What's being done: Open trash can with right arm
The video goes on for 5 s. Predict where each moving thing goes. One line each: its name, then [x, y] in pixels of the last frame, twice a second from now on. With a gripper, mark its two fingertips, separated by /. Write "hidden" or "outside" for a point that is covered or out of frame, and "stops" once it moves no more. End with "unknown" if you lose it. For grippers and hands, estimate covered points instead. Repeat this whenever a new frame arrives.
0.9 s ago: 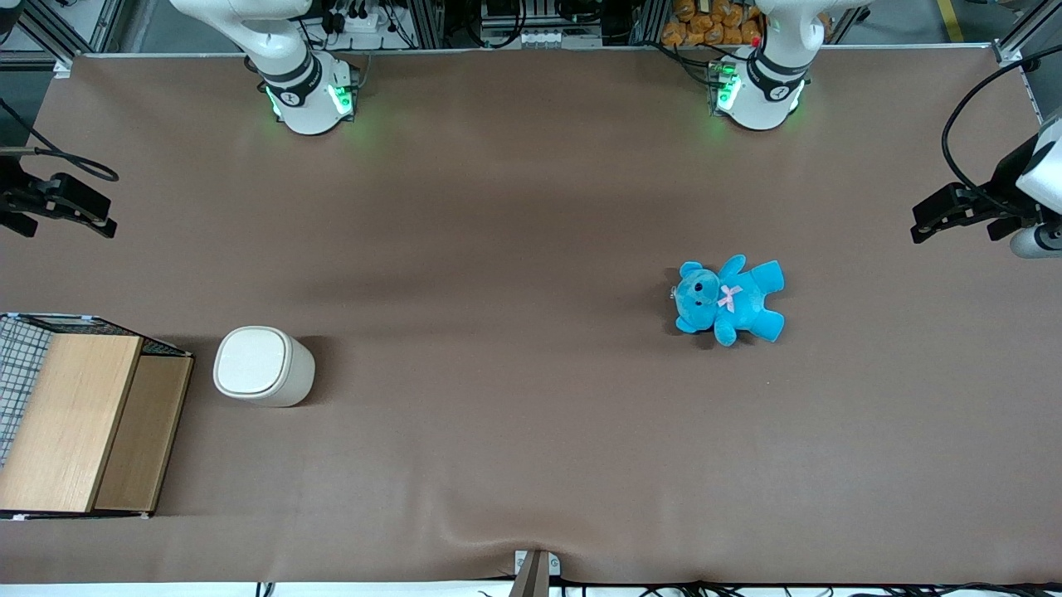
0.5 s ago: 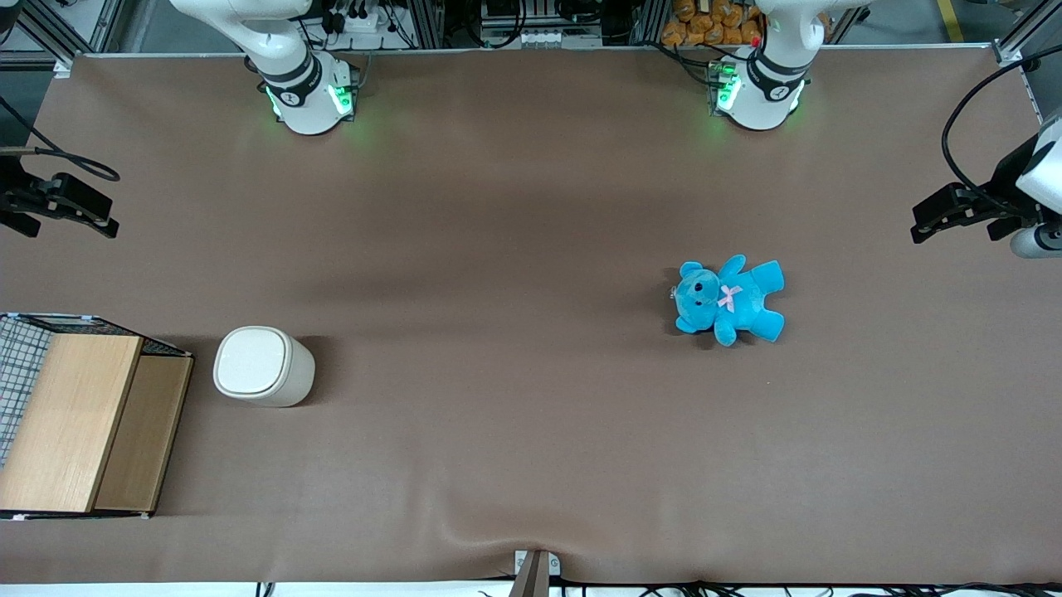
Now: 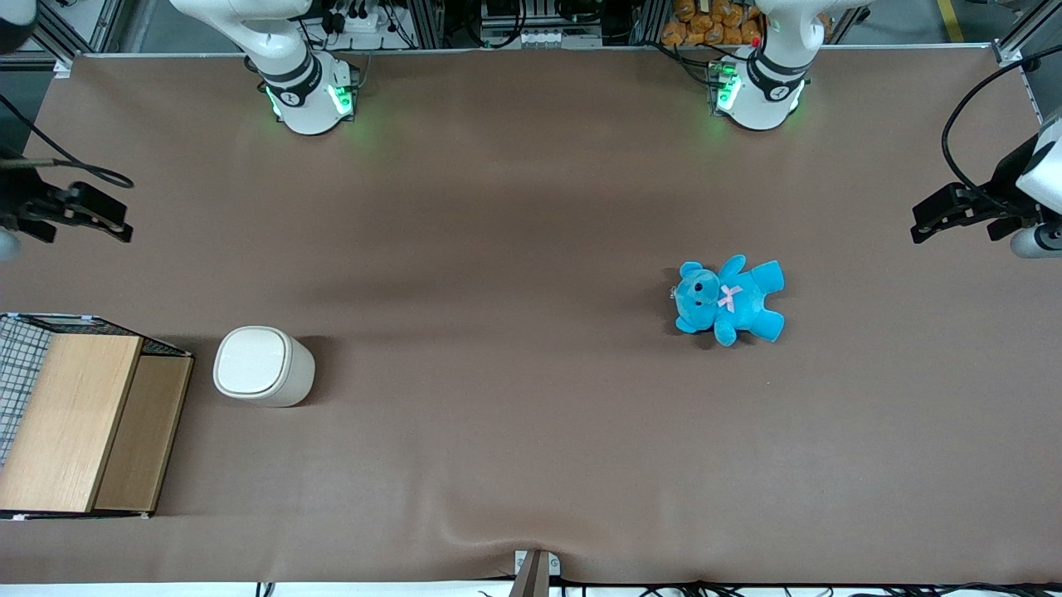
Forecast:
gripper: [57, 236]/[127, 236] [92, 255]/[156, 254] [116, 272]/[164, 271] [154, 310]/[166, 310] [194, 340]/[194, 340] [209, 361]/[210, 361] [210, 362]/[210, 362] [217, 359]/[217, 359] [221, 360]/[221, 360] stops

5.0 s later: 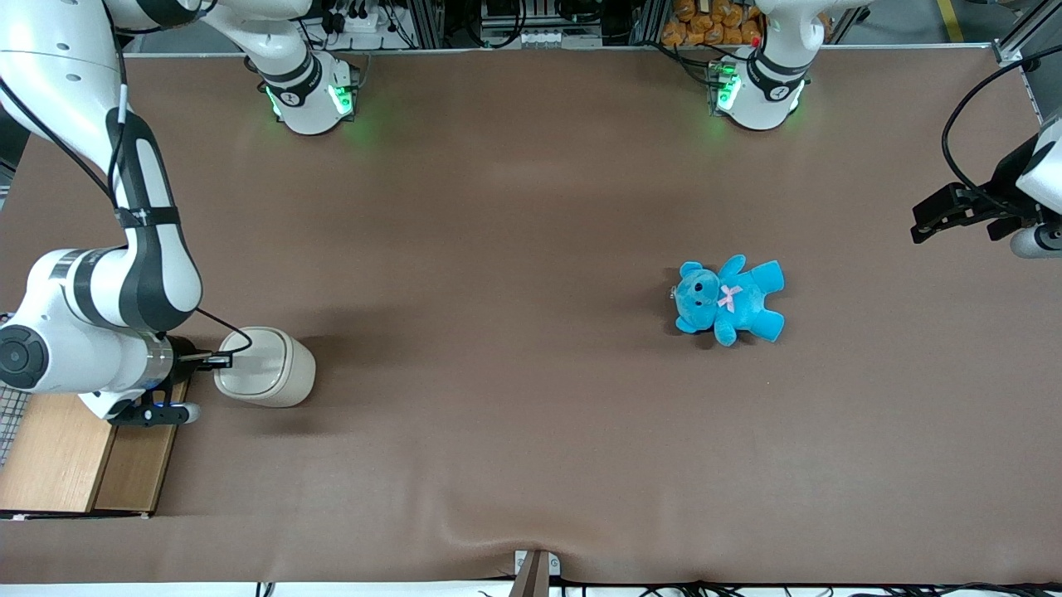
gripper: [227, 361]/[227, 361] [227, 360]/[227, 360] [203, 357]/[221, 356] [161, 354]/[213, 351] [133, 344]/[189, 341] [86, 307]/[148, 305] [40, 259]/[108, 256] [29, 210]/[98, 207] stops

